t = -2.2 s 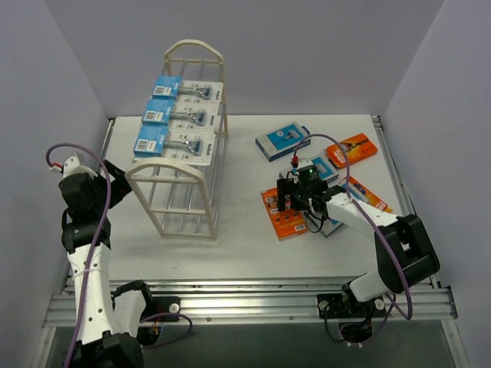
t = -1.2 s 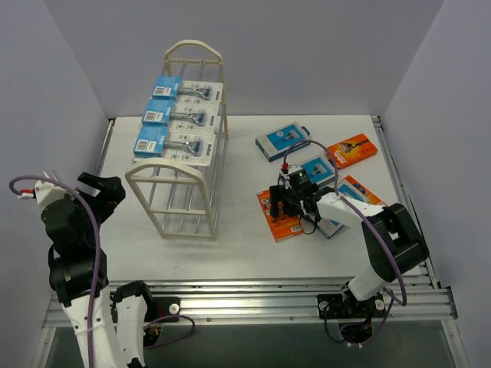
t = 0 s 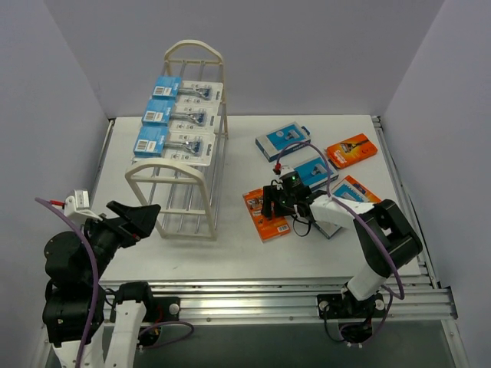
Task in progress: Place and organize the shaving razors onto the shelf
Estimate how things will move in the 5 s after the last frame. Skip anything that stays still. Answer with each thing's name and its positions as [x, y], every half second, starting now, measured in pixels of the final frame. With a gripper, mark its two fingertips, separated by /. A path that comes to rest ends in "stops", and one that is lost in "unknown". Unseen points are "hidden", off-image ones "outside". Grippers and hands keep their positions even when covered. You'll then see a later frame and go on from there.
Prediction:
cream wire shelf: [183, 144] [183, 144] [183, 142] [182, 138] [179, 134] stops
blue and white razor blister pack: [174, 145] [174, 145] [174, 143] [173, 136] [168, 130] [163, 128] stops
blue and white razor blister pack: [180, 116] [180, 116] [181, 114] [181, 108] [179, 103] stops
blue and white razor blister pack: [187, 90] [187, 90] [188, 89] [190, 84] [190, 79] stops
robot's left gripper: [138, 214]/[158, 205] [146, 223]/[166, 211] [144, 210]/[164, 196] [140, 198]/[160, 184] [118, 195]/[137, 178] [114, 185]/[132, 168] [141, 209]/[159, 198] [134, 171]/[151, 166] [144, 136]/[161, 128] [240, 164]/[268, 175] [227, 226]/[253, 233]
robot's right gripper: [263, 212]/[277, 211] [262, 212]/[276, 210] [259, 208]/[273, 206] [258, 205]/[271, 203] [256, 203]/[269, 201] [255, 203]/[269, 201] [258, 207]/[272, 205] stops

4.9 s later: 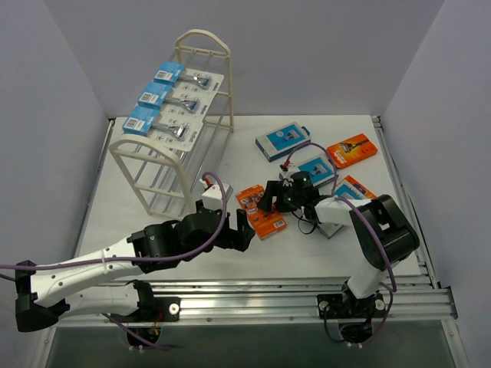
orange razor box: [262, 212] [261, 212] [259, 215] [259, 215] [259, 215] [259, 215] [259, 215] [258, 216] [256, 218] [253, 218] [250, 217]
robot's left gripper: [227, 223]/[254, 232] [227, 243]/[253, 245] [232, 237]/[253, 234] [236, 232]/[250, 230] [246, 231]/[250, 230] [246, 231]/[247, 231] [247, 232]/[247, 232] [245, 234]/[245, 234] [238, 244]/[238, 244] [222, 247]/[241, 240] [232, 236]/[252, 230]
robot's right gripper: [259, 206]/[272, 206] [264, 209]/[273, 210] [265, 217]/[273, 217] [266, 221]/[273, 222] [268, 226]/[276, 226] [267, 226]/[277, 227] [266, 227]/[275, 228] [265, 227]/[273, 228] [264, 228]/[272, 229] [261, 229]/[269, 230] [263, 229]/[263, 229]

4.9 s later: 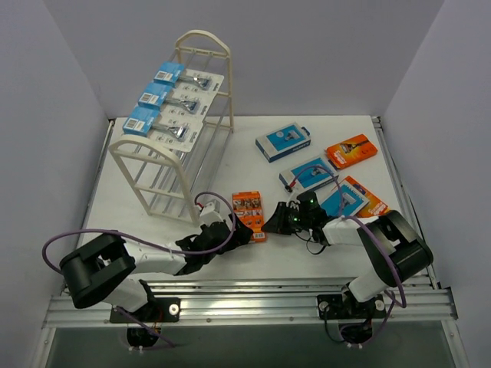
orange razor box: [249, 217] [251, 215] [253, 214] [249, 211] [241, 207] [236, 211] [231, 218] [228, 222] stops
robot's left gripper: [232, 237]/[251, 231] [233, 231]/[248, 227] [235, 228]/[249, 223] [235, 231]/[250, 226] [237, 234]/[252, 228] [243, 237]/[257, 232] [244, 244]/[257, 238] [242, 245]/[255, 240] [233, 251]/[248, 247] [212, 260]/[231, 256] [209, 262]/[228, 257]
robot's right gripper: [263, 229]/[263, 229] [262, 228]/[262, 228] [263, 228]/[263, 228] [259, 224]/[262, 224] [253, 213]/[256, 213] [237, 212]/[240, 211] [236, 223]/[239, 223] [235, 224]/[246, 221] [240, 210]/[256, 204] [238, 218]/[253, 208] [234, 225]/[249, 213]

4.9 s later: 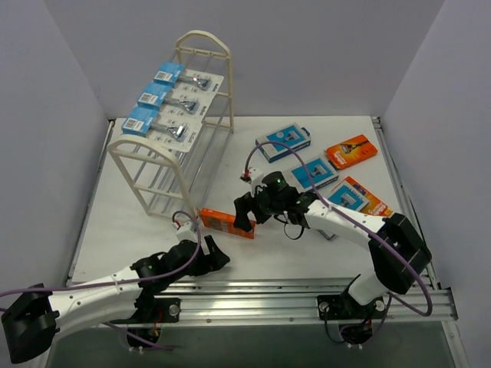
orange razor box: [228, 222] [228, 220] [234, 213] [243, 202] [238, 196] [232, 197] [233, 193] [232, 193] [228, 235] [226, 237] [227, 242]
robot's left gripper: [209, 262]/[228, 257] [203, 264]/[223, 260] [207, 257]/[230, 258] [225, 240]/[249, 258] [225, 227]/[245, 250] [221, 217]/[238, 238] [220, 217]/[225, 224] [220, 219]/[225, 226] [234, 231]/[234, 231] [228, 234]/[242, 247] [218, 232]/[241, 245]
robot's right gripper: [234, 224]/[249, 211] [237, 230]/[240, 227] [242, 236]/[245, 235] [248, 218]/[251, 219] [243, 213]/[245, 214] [240, 216]/[241, 218] [239, 214]/[239, 216] [237, 215]/[238, 217] [245, 214]/[249, 223] [255, 216]/[264, 224] [261, 232]/[273, 239]

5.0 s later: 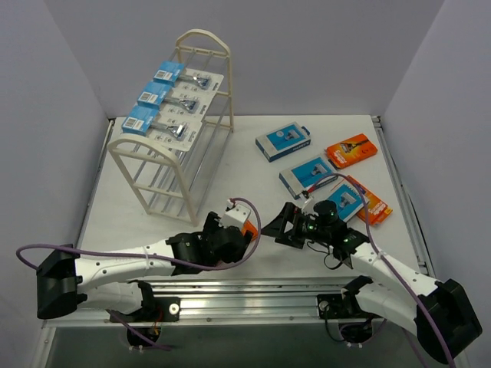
robot's left gripper: [218, 232]/[241, 245] [226, 225]/[247, 239] [227, 220]/[247, 235] [233, 221]/[253, 236] [237, 220]/[256, 236] [241, 218]/[260, 234] [256, 227]/[259, 228] [238, 223]/[252, 232] [215, 215]/[233, 220] [208, 214]/[224, 215] [214, 219]/[229, 219]
robot's right gripper: [261, 232]/[274, 239] [266, 235]/[278, 242] [268, 244]/[279, 252] [269, 245]/[280, 254] [269, 246]/[281, 254] [270, 247]/[281, 255] [270, 245]/[281, 253] [270, 245]/[281, 252] [268, 249]/[277, 254] [253, 248]/[260, 253] [242, 240]/[249, 246]

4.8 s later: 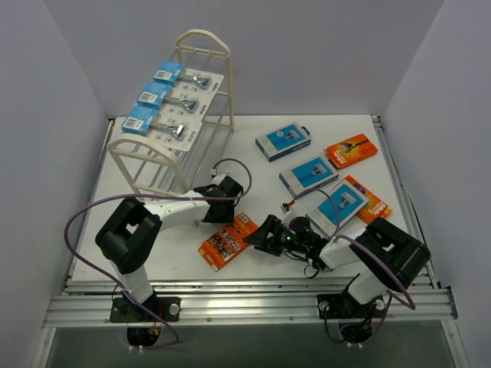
orange razor box: [229, 241] [223, 241] [224, 241] [223, 238] [220, 235] [216, 234] [218, 233] [221, 232] [226, 230] [231, 238] [235, 240]
blue and white razor blister pack: [162, 128] [162, 128] [162, 128] [162, 128] [162, 128] [153, 127] stops
robot's left gripper: [211, 218]/[227, 219] [216, 219]/[230, 220] [225, 231]/[239, 232] [216, 232]/[232, 234] [205, 233]/[223, 234] [191, 240]/[208, 238] [193, 242]/[211, 240] [200, 241]/[217, 239] [209, 239]/[218, 238] [221, 255]/[229, 255] [228, 255]/[235, 255]
robot's right gripper: [245, 241]/[253, 246] [238, 244]/[244, 250] [240, 240]/[247, 247] [242, 234]/[249, 243] [233, 219]/[242, 226] [226, 214]/[237, 221] [229, 228]/[241, 233] [225, 238]/[236, 243] [227, 236]/[237, 242] [230, 229]/[240, 236] [234, 231]/[244, 237]

